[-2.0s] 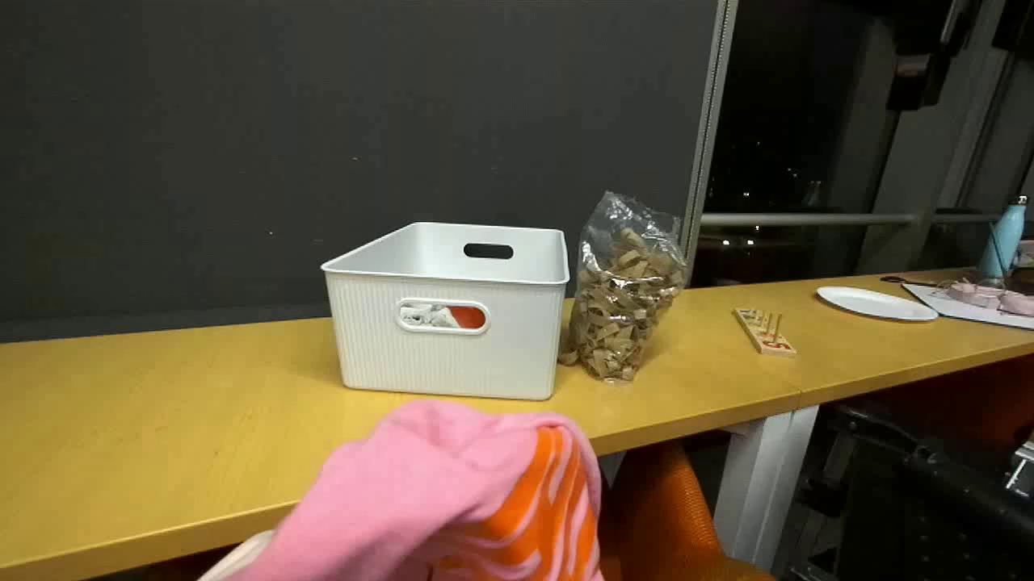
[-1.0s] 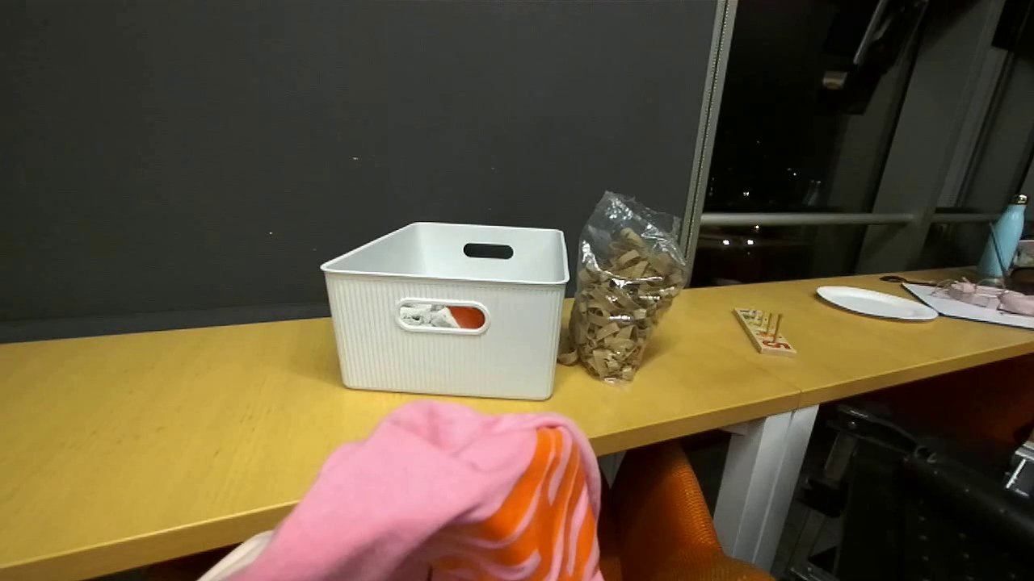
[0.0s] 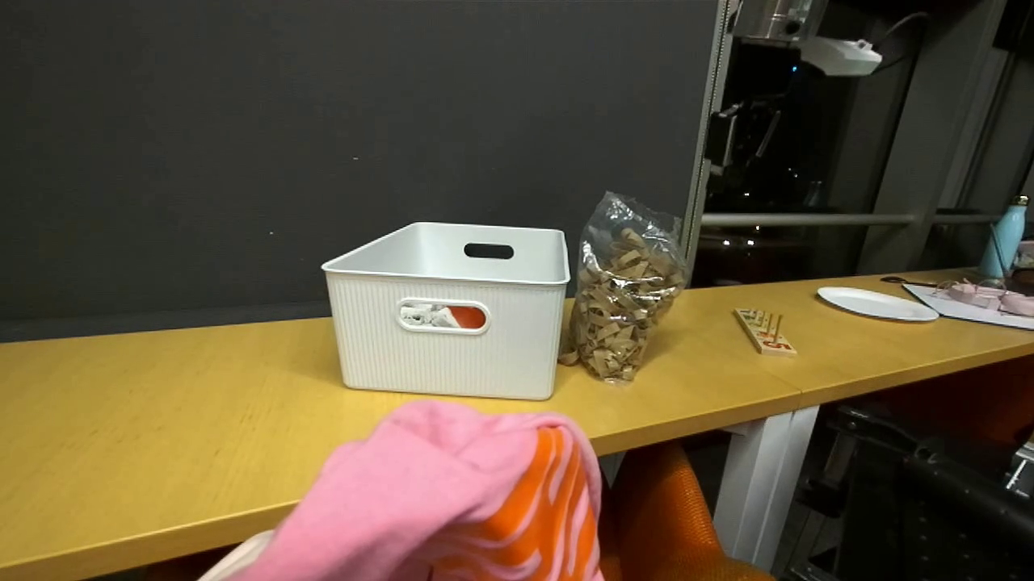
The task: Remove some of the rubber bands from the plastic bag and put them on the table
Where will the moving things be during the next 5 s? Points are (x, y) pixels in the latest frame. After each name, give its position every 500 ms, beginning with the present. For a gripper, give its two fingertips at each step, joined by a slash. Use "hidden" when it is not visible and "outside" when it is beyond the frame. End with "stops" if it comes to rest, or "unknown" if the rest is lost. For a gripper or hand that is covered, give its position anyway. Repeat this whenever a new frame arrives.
clump of tan rubber bands: hidden hidden hidden hidden hidden hidden hidden (640, 253) (652, 189) (694, 146) (742, 165)
single tan rubber band: hidden hidden hidden hidden hidden hidden hidden hidden hidden (712, 313) (725, 342)
gripper: (731, 184)/(714, 191) (674, 203)/(673, 204) (644, 218)/(644, 218) (639, 244)/(639, 245) (645, 254)/(636, 265) (653, 263)/(643, 282) (644, 270)/(640, 277) (639, 259)/(638, 261) (647, 193)/(646, 194) (706, 134)/(704, 134) (756, 159)/(755, 159)

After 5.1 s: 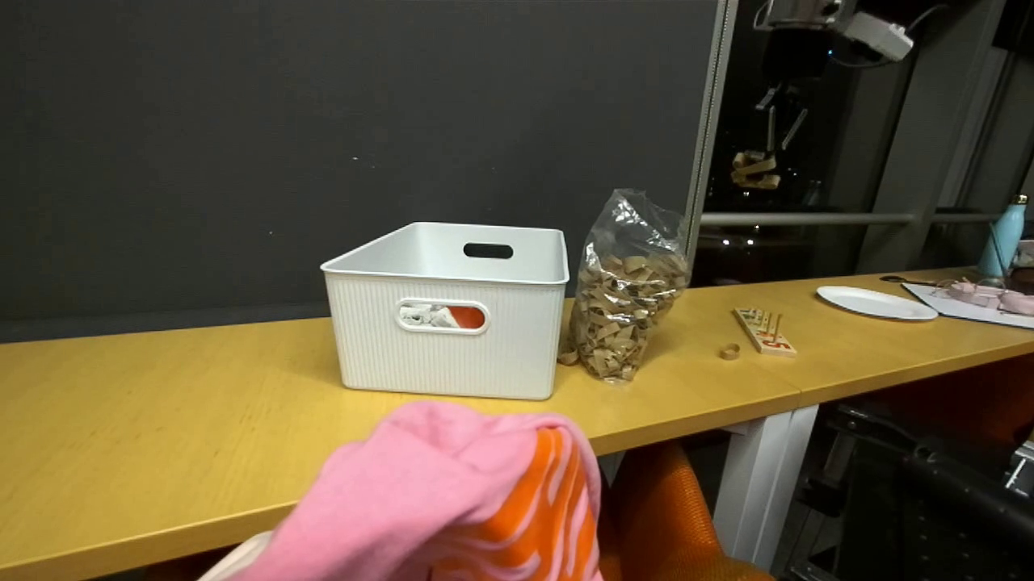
clump of tan rubber bands: (755, 169) (747, 234) (739, 249) (737, 292) (738, 334) stops
gripper: (758, 179)/(756, 180) (752, 244)/(750, 244) (743, 255)/(741, 256) (743, 256)/(730, 260) (749, 236)/(721, 244) (728, 172)/(702, 175) (695, 156)/(686, 156) (697, 160)/(683, 161) (686, 172)/(664, 174) (638, 200)/(622, 203) (614, 195)/(613, 195)

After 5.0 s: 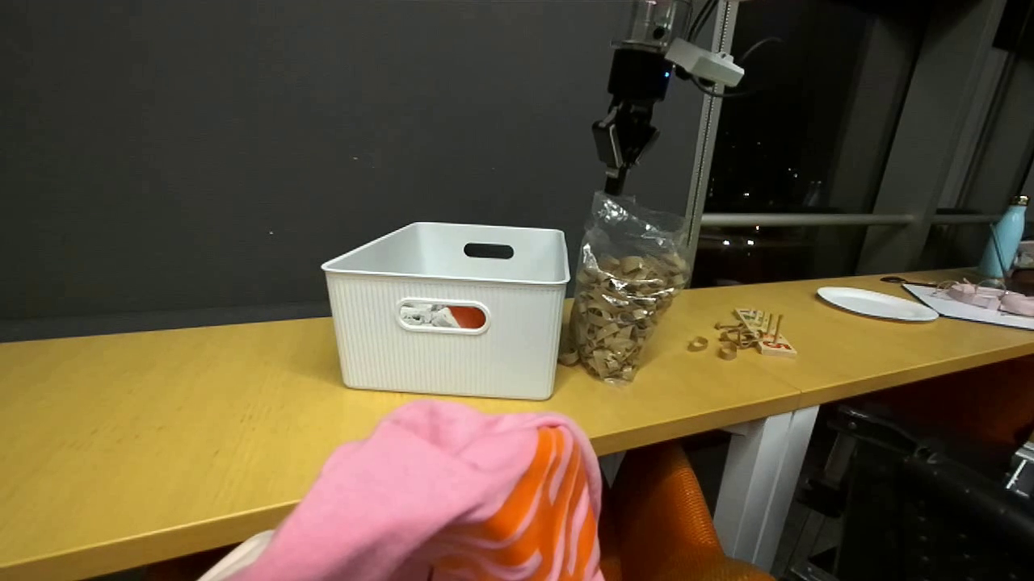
gripper: (614, 195)/(613, 195) (618, 193)/(617, 193) (631, 215)/(631, 215) (654, 234)/(654, 234) (639, 272)/(639, 272) (630, 292)/(629, 292) (623, 279)/(622, 279) (636, 275)/(619, 279) (644, 286)/(619, 293) (627, 293)/(605, 300) (624, 302)/(610, 306)

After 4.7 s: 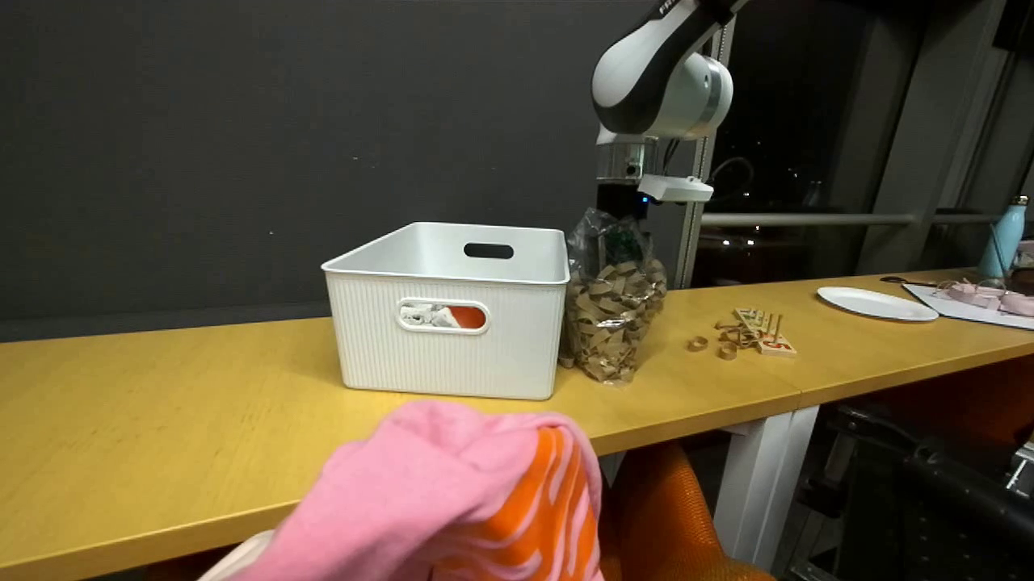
clump of tan rubber bands: hidden hidden hidden hidden hidden hidden hidden hidden hidden (616, 275) (620, 230)
gripper: (626, 297)/(604, 303) (622, 304)/(616, 306) (624, 292)/(620, 292) (626, 274)/(623, 274) (630, 270)/(626, 271) (637, 264)/(615, 267) (642, 258)/(610, 262) (624, 269)/(599, 273) (613, 288)/(604, 290) (617, 282)/(615, 282) (622, 228)/(620, 228)

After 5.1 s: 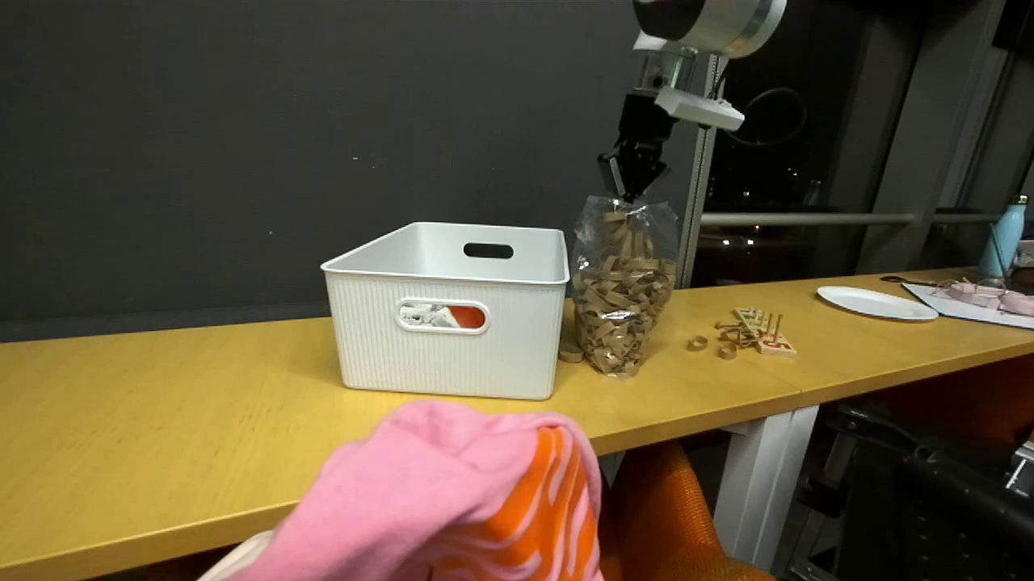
clump of tan rubber bands: (620, 224) (629, 198) (666, 186) (701, 216) (693, 294) (681, 318) (677, 332) stops
gripper: (621, 222)/(619, 222) (630, 202)/(628, 202) (678, 179)/(676, 178) (709, 219)/(707, 218) (701, 297)/(698, 296) (697, 309)/(691, 308) (704, 301)/(671, 294) (719, 251)/(674, 242) (727, 185)/(710, 182) (675, 183)/(674, 183) (628, 209)/(628, 209)

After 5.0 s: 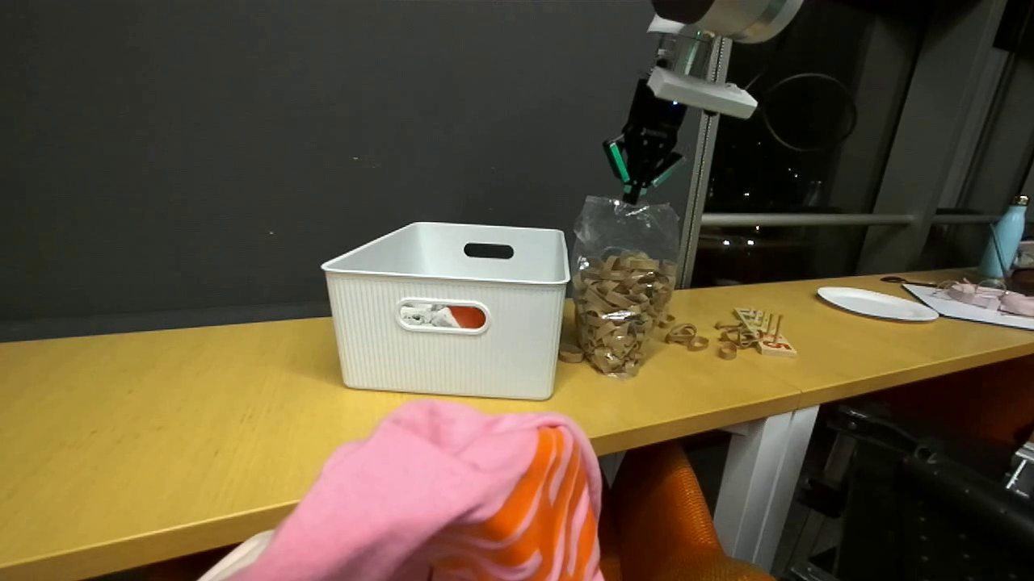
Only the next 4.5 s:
clear plastic bag of rubber bands: (622, 286) (622, 286) (622, 286) (623, 288) (627, 289) (630, 292) (625, 290) (635, 284) (676, 282) (667, 281)
clump of tan rubber bands: hidden hidden hidden hidden hidden (633, 287) (635, 278) (645, 235) (661, 196) (667, 192)
gripper: (628, 209)/(628, 209) (619, 232)/(618, 232) (625, 256)/(614, 256) (641, 271)/(602, 271) (655, 277)/(607, 278) (645, 293)/(619, 294) (632, 282)/(628, 282) (640, 239)/(635, 239) (653, 199)/(649, 198) (665, 196)/(660, 195)

